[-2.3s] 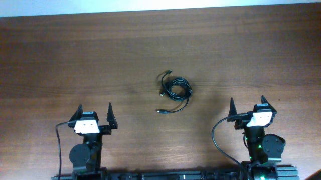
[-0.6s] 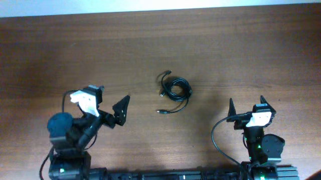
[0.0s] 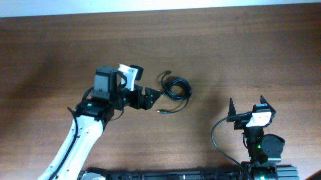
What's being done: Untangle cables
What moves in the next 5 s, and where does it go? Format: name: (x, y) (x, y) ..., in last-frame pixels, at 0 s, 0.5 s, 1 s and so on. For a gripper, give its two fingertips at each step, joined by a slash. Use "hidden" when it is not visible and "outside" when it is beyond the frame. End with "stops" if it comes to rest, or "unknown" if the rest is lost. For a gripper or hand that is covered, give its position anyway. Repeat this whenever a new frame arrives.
thin black cable with small plugs: (178, 90) (178, 90) (153, 89) (150, 94) (153, 100) (157, 107) (156, 111) (154, 110) (153, 109) (157, 111) (159, 115)
black cable with gold plug: (177, 91) (177, 91) (152, 89) (149, 94) (153, 100) (156, 107) (155, 111) (154, 110) (152, 109) (157, 112) (159, 116)
black cable with large plugs: (175, 93) (175, 93) (151, 91) (147, 95) (151, 101) (154, 107) (154, 111) (152, 110) (150, 109) (155, 112) (158, 116)
robot's left gripper: (143, 89)/(160, 94) (164, 89)/(177, 88) (137, 83)/(137, 83) (135, 93)/(135, 93) (139, 95)/(139, 95) (147, 96)/(147, 96) (143, 91)/(155, 97) (145, 96)/(145, 96) (125, 95)/(125, 95) (109, 107)/(126, 92) (118, 95)/(138, 85)
robot's right gripper: (231, 99)/(259, 96) (231, 99)/(259, 96) (231, 99)/(259, 96) (228, 98)/(245, 99) (211, 94)/(228, 90) (166, 106)/(168, 103) (166, 108)/(166, 108) (166, 110)/(166, 110) (165, 110)/(166, 110) (166, 109)/(166, 109) (166, 108)/(166, 108)

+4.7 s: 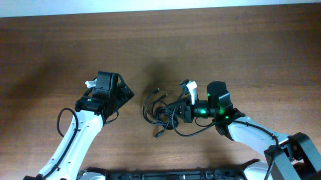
thin black cable with small plugs: (160, 113) (159, 117) (164, 124) (164, 124) (146, 101) (150, 102) (156, 103) (162, 104) (163, 105) (165, 107) (147, 92)
black cable with gold plug: (160, 114) (159, 118) (164, 124) (163, 124) (146, 100) (149, 100) (155, 102) (162, 104) (163, 104) (165, 106) (147, 91)
black cable with large plugs: (159, 114) (157, 118) (162, 124) (162, 123) (145, 95) (148, 94) (156, 97) (163, 101) (165, 102) (165, 104) (147, 89)
robot's left gripper: (108, 107)/(127, 91) (132, 89)/(153, 93) (133, 100)/(152, 105) (143, 138)/(155, 131) (137, 82)/(137, 82) (132, 79)/(132, 79) (151, 75)/(151, 75) (152, 94)/(165, 95) (140, 124)/(156, 104) (155, 112)/(155, 112) (141, 102)/(141, 102)
robot's right gripper: (166, 107)/(166, 107) (164, 113)/(164, 113) (170, 116)/(169, 102) (175, 105)/(179, 97) (162, 99)/(173, 97) (159, 97)/(159, 97) (168, 101)/(169, 101) (170, 99)/(170, 99) (170, 98)/(170, 98) (170, 99)/(170, 99) (153, 104)/(160, 101)

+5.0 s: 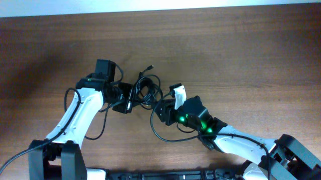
thin black cable with small plugs: (147, 92) (157, 93) (153, 93) (150, 85) (162, 88) (143, 85) (135, 83) (136, 83) (153, 89) (137, 104) (138, 103)
black cable with gold plug: (147, 91) (158, 92) (156, 95) (152, 88) (164, 91) (146, 89) (138, 86) (138, 86) (154, 91) (142, 106) (142, 106)
black cable with large plugs: (147, 89) (158, 92) (160, 96) (156, 90) (167, 94) (149, 95) (137, 97) (137, 97) (158, 98) (152, 107) (152, 106)
robot's left gripper: (141, 102)/(141, 102) (151, 103)/(151, 102) (135, 92)/(135, 92) (135, 84)/(135, 83) (155, 93)/(156, 92) (122, 79)/(122, 78) (124, 78)/(124, 77) (124, 78)/(125, 77) (144, 85)/(145, 85) (110, 87)/(117, 87) (134, 101)/(140, 96)
robot's right gripper: (153, 104)/(160, 101) (169, 96)/(169, 96) (181, 102)/(181, 102) (151, 118)/(157, 106) (160, 100)/(163, 98) (151, 130)/(151, 130) (147, 133)/(151, 126) (150, 102)/(170, 90) (158, 100)/(159, 99) (162, 96)/(166, 93) (163, 103)/(170, 99)

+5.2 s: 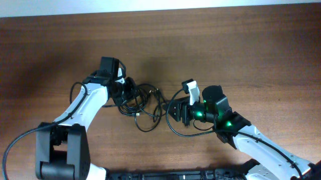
thin black cable with small plugs: (138, 102) (136, 97) (134, 98) (133, 98) (96, 67) (80, 70) (49, 61) (34, 60) (37, 61) (40, 61) (40, 61)
black cable with gold plug: (142, 105) (144, 102) (147, 103) (152, 115) (193, 88) (197, 96) (194, 100) stops
black cable with large plugs: (151, 106) (153, 105) (158, 107) (158, 118) (190, 96) (200, 101) (196, 103) stops
robot's left gripper: (138, 94)/(138, 94) (147, 74)/(147, 74) (123, 86)/(123, 86) (124, 80)/(124, 80) (38, 64)/(38, 64) (43, 44)/(43, 44) outside (34, 59)/(34, 59) (10, 31)/(29, 12) (124, 59)/(146, 52) (176, 95)/(198, 96)
robot's right gripper: (164, 106)/(171, 102) (165, 105)/(176, 101) (170, 80)/(186, 69) (139, 98)/(156, 90) (190, 77)/(208, 80) (202, 66)/(221, 66) (187, 86)/(208, 83) (187, 86)/(208, 83) (187, 86)/(208, 83) (187, 83)/(208, 81) (227, 93)/(247, 105)

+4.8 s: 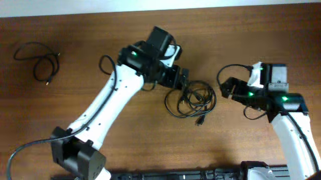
black cable with gold plug: (193, 100) (193, 100) (183, 96) (160, 87) (163, 85) (173, 84) (160, 81) (145, 82) (133, 84) (128, 75) (99, 27)
black cable with large plugs: (195, 102) (195, 102) (186, 92) (165, 73) (168, 72) (189, 69) (197, 59) (246, 61) (289, 65) (201, 58) (192, 69)
robot's left gripper: (162, 77)/(187, 81) (188, 100)/(201, 95) (191, 101)/(191, 101) (148, 54)/(148, 54) (128, 80)/(147, 69) (159, 100)/(178, 90) (161, 85)/(161, 85) (102, 83)/(103, 83) (98, 85)/(98, 85) (98, 82)/(98, 81) (61, 11)/(61, 10)
robot's right gripper: (219, 86)/(240, 94) (227, 94)/(247, 105) (227, 94)/(247, 105) (195, 95)/(213, 101) (175, 63)/(176, 63) (186, 53)/(186, 52) (197, 43)/(197, 43) outside outside (223, 61)/(223, 61) (208, 95)/(217, 96)

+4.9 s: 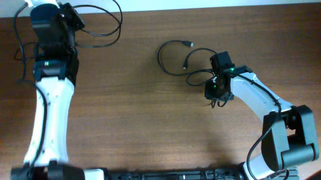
black cable with gold plug: (98, 26) (104, 40) (94, 31) (98, 33) (100, 35) stops
black cable with large plugs: (192, 69) (192, 69) (192, 69) (192, 68) (187, 66) (174, 61) (99, 90) (36, 114) (41, 116) (53, 112) (40, 131)
robot's left gripper: (61, 5)/(61, 5) (69, 42)/(86, 34) (40, 16)/(65, 3) (80, 44)/(99, 38) (166, 46)/(188, 52) (213, 79)/(218, 82) (59, 72)/(59, 72) outside (50, 116)/(50, 116) (67, 129)/(71, 106) (67, 99)/(80, 79)
robot's right gripper: (208, 95)/(216, 96) (205, 92)/(217, 94) (200, 91)/(218, 93) (199, 89)/(217, 91) (253, 73)/(276, 90) (265, 83)/(287, 102) stops

